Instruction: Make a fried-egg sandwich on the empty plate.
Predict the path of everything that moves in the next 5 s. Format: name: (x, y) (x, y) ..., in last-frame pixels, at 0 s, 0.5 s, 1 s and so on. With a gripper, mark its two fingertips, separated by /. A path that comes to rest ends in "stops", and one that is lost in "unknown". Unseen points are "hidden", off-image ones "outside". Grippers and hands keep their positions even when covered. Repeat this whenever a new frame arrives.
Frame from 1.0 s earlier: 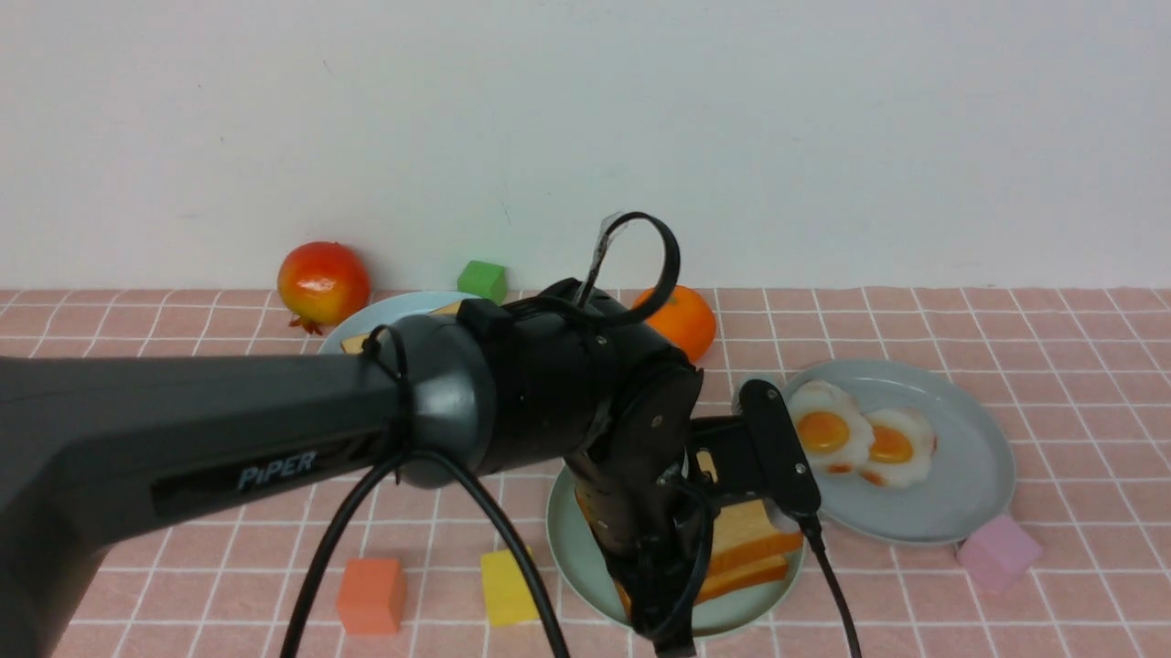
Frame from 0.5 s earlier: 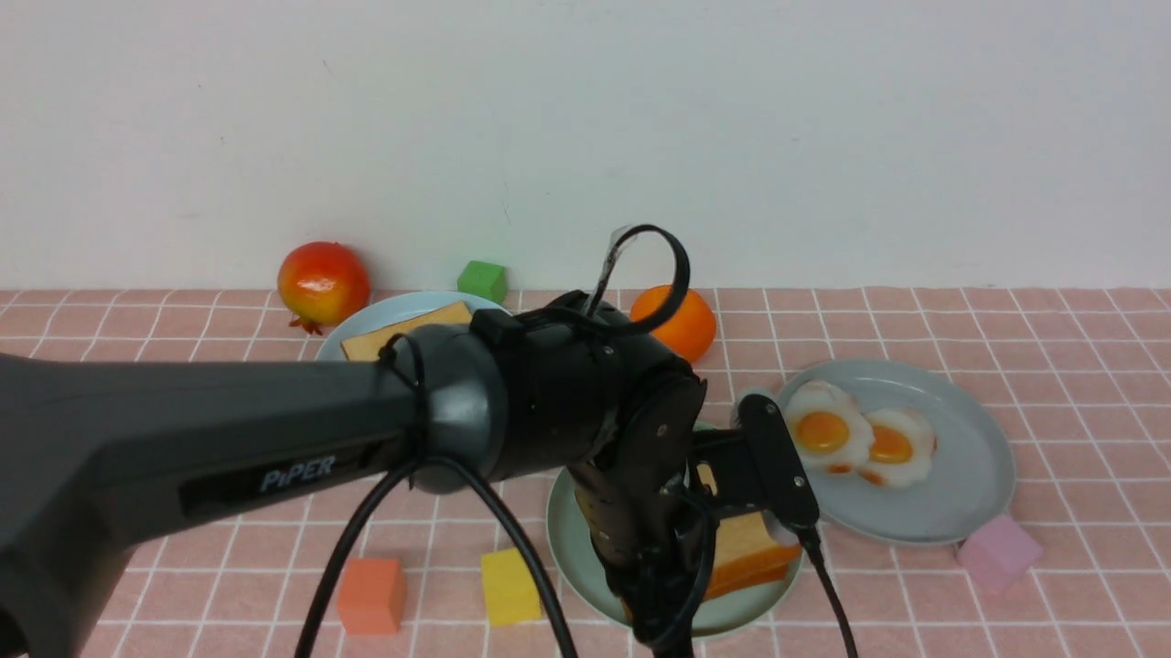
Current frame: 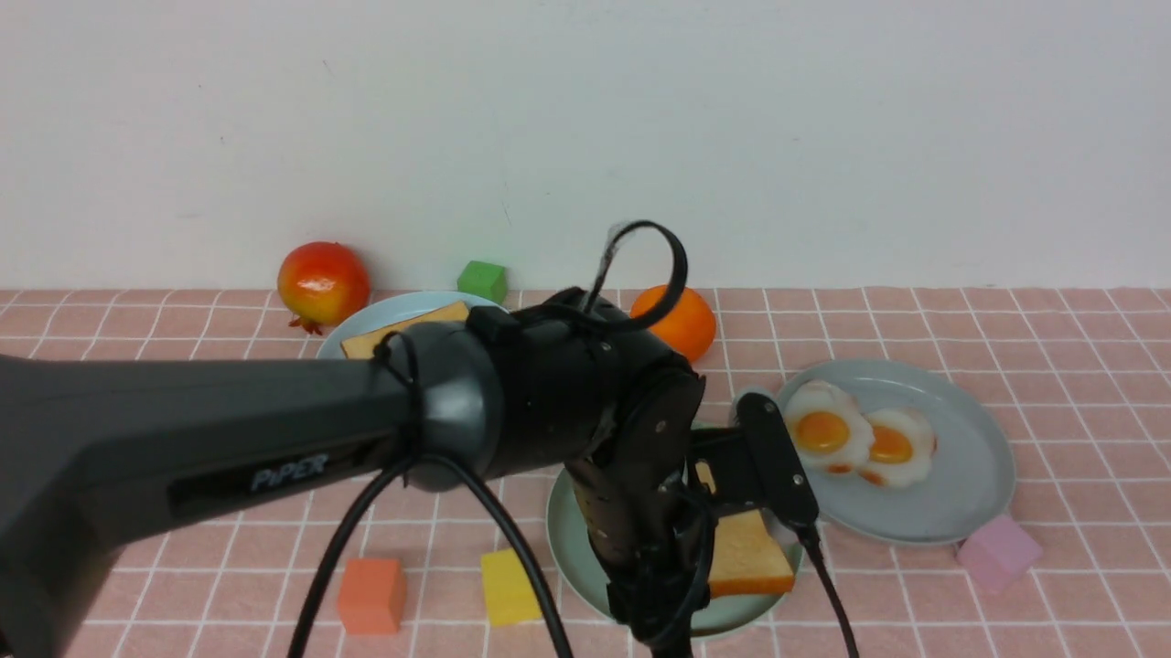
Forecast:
robot's left gripper: (663, 562)/(677, 622) (696, 511)/(716, 550) (579, 423)/(581, 425) (259, 612)/(260, 615) outside outside outside outside outside (94, 597)/(96, 599) outside

